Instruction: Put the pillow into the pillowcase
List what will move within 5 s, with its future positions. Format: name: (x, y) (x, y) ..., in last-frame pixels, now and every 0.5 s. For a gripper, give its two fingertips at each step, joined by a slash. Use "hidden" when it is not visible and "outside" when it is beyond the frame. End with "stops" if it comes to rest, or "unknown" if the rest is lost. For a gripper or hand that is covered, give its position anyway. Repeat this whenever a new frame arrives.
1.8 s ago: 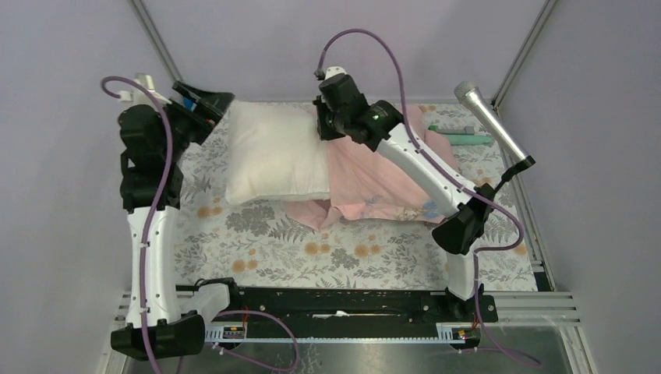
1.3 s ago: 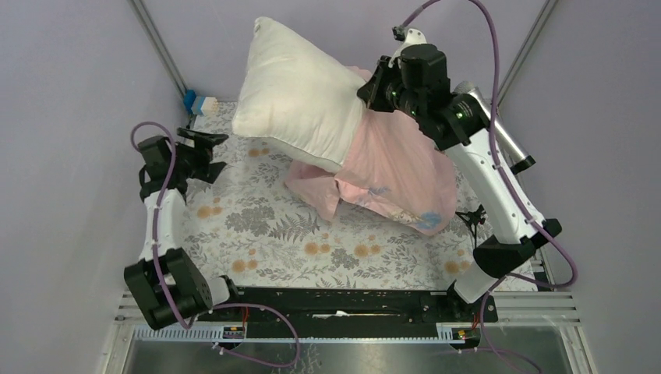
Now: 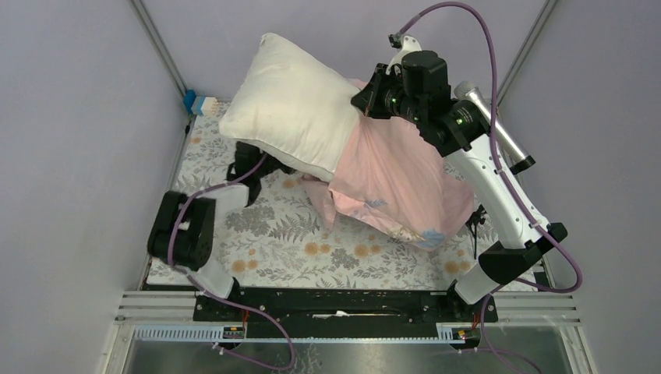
white pillow: (323, 129) (315, 116) (310, 128) (308, 131) (309, 131) (310, 129) (313, 112) (322, 81) (336, 78) (348, 81) (342, 86)
pink pillowcase: (395, 174) (357, 174) (353, 182) (354, 183) (354, 183) (354, 183) (329, 168) (293, 146) (320, 144) (345, 133) (342, 143)
robot's left gripper: (314, 149)/(314, 149) (267, 107)/(267, 106) (262, 131)/(262, 130) (265, 134)/(265, 134) (265, 132)/(266, 132) (265, 133)/(266, 132) (263, 114)/(263, 113) (240, 41)/(241, 40) (266, 39)/(266, 39) (255, 4)/(256, 3) outside
robot's right gripper: (354, 99)/(354, 99) (350, 102)/(350, 102) (339, 136)/(350, 135) (346, 128)/(355, 128) (342, 129)/(346, 128) (354, 131)/(357, 130) (356, 98)/(356, 98) (363, 61)/(363, 61) (371, 40)/(371, 40) (391, 43)/(391, 43) (398, 56)/(398, 56)

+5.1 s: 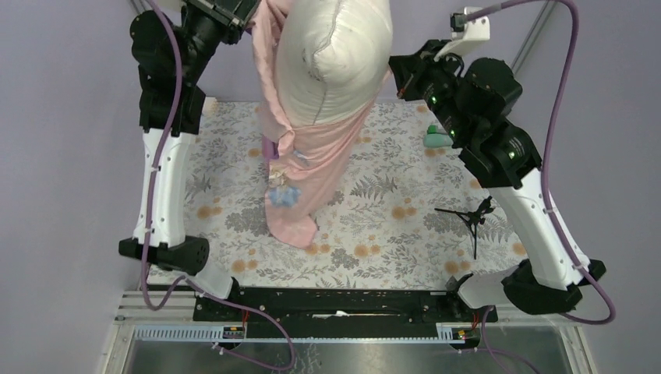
white pillow: (326, 83) (361, 93) (337, 91) (308, 91) (346, 137) (336, 171) (331, 196) (333, 201) (326, 194) (325, 187) (339, 185)
pink pillowcase: (308, 136) (371, 151) (347, 147) (325, 147) (374, 165) (359, 185) (349, 201) (349, 203) (343, 194) (342, 183) (354, 181)
robot's left gripper: outside outside (284, 38)/(284, 38) (261, 32)/(262, 31) (247, 104)/(247, 103) (241, 191)/(242, 191) (235, 212)/(237, 209) (209, 203)/(219, 176) (233, 198)/(242, 180) (262, 197)/(266, 190) (266, 198)/(268, 194)
robot's right gripper: (394, 55)/(394, 55) (394, 67)/(394, 67) (394, 22)/(394, 22) (389, 43)/(389, 43) (352, 49)/(352, 49) (254, 123)/(254, 123) (299, 180)/(326, 170) (375, 169)/(406, 171) (342, 154)/(347, 154) (279, 131)/(296, 128) (261, 171)/(285, 156)

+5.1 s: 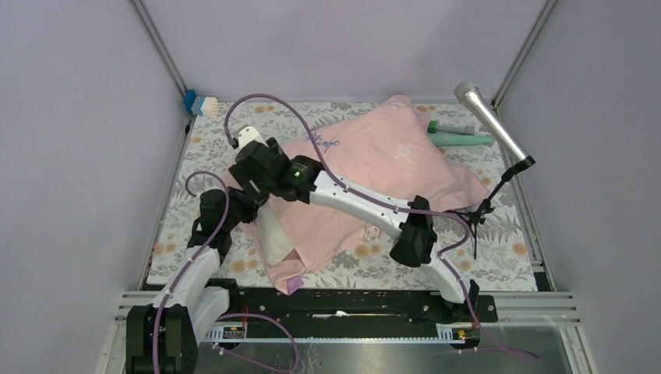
white pillow: (343, 184) (343, 184) (343, 184) (341, 180) (331, 162) (320, 151) stops
pink pillowcase: (357, 181) (357, 181) (357, 181) (355, 178) (340, 159) (323, 150) (323, 150) (323, 151) stops
robot's left gripper: (267, 199)/(268, 195) (267, 202)/(268, 198) (267, 202)/(268, 198) (269, 201)/(270, 198) (273, 193)/(273, 190) (269, 186)/(269, 183) (266, 201)/(273, 184) (267, 222)/(281, 201) (275, 233)/(291, 212) (291, 221)/(294, 217) (292, 219)/(293, 218)
robot's right gripper: (253, 183)/(277, 166) (258, 179)/(277, 161) (264, 166)/(274, 157) (249, 157)/(249, 157) (230, 169)/(230, 169) (237, 194)/(256, 178) (310, 217)/(334, 201) (323, 228)/(345, 214) (297, 208)/(318, 199) (306, 212)/(327, 202) (311, 212)/(324, 205)

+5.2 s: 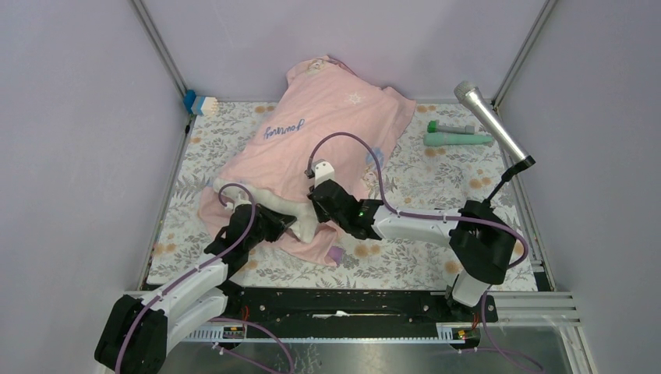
white pillow: (317, 151) (317, 149) (318, 143) (317, 144) (315, 147) (314, 152) (314, 155) (314, 156) (314, 157) (317, 157) (344, 163)
pink pillowcase: (318, 152) (318, 151) (317, 149) (318, 149) (317, 152) (316, 156) (315, 159) (315, 160) (315, 161) (321, 157) (351, 164)
robot's left gripper: (292, 219)/(293, 217) (295, 217)/(296, 215) (300, 205)/(300, 204) (303, 210)/(305, 207) (275, 221)/(283, 210) (254, 213)/(272, 192) (242, 197)/(261, 175) (257, 183)/(261, 176) (260, 179)/(261, 177) (253, 187)/(255, 185) (287, 186)/(289, 184)
robot's right gripper: (317, 203)/(317, 203) (303, 205)/(303, 205) (312, 231)/(312, 231) (304, 226)/(304, 226) (294, 227)/(294, 227) (280, 227)/(303, 205) (326, 135)/(355, 129) (327, 120)/(353, 117) (330, 120)/(330, 120) (318, 114)/(318, 114) (355, 114)/(355, 114)

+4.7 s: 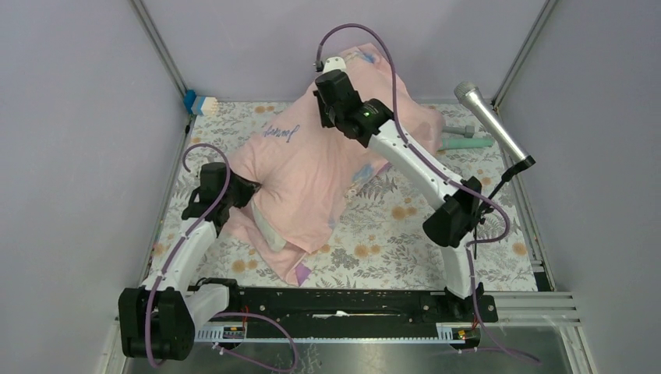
white pillow: (319, 157) (357, 166) (380, 160) (386, 171) (390, 174) (390, 173) (385, 166) (381, 161) (383, 163) stops
pink pillowcase: (323, 158) (364, 167) (388, 161) (393, 171) (396, 173) (397, 173) (392, 169) (389, 166) (391, 166) stops
robot's left gripper: (258, 187)/(259, 185) (295, 186)/(297, 185) (316, 175)/(318, 174) (295, 175)/(310, 163) (260, 202)/(273, 184) (261, 199)/(274, 181) (279, 179)/(287, 168) (298, 181)/(308, 171) (295, 190)/(303, 183) (312, 193)/(319, 187) (319, 181)/(326, 175)
robot's right gripper: (327, 112)/(327, 112) (367, 117)/(367, 117) (384, 120)/(384, 120) (355, 135)/(385, 128) (296, 162)/(320, 142) (311, 162)/(313, 160) (308, 148)/(308, 148) (308, 138)/(308, 138) (314, 138)/(314, 138) (320, 137)/(320, 137) (319, 139)/(319, 139)

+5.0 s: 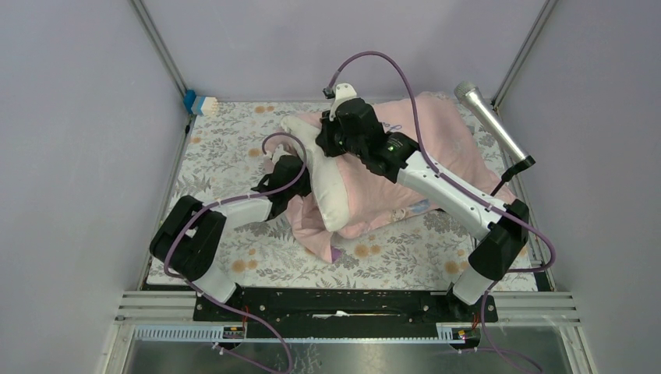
robot's left gripper: (319, 180)/(326, 174) (315, 178)/(320, 174) (317, 175)/(318, 174) (297, 193)/(298, 193) (288, 215)/(291, 213) (292, 194)/(303, 188) (295, 204)/(308, 198) (280, 182)/(281, 182) (265, 183)/(266, 182) (263, 167)/(263, 166) (265, 156)/(265, 156)
robot's right gripper: (319, 139)/(319, 139) (322, 140)/(322, 140) (326, 139)/(326, 139) (325, 159)/(325, 159) (316, 178)/(316, 178) (316, 177)/(316, 177) (315, 174)/(315, 174) (316, 174)/(316, 174) (317, 182)/(317, 182) (313, 181)/(313, 181) (310, 174)/(310, 174)

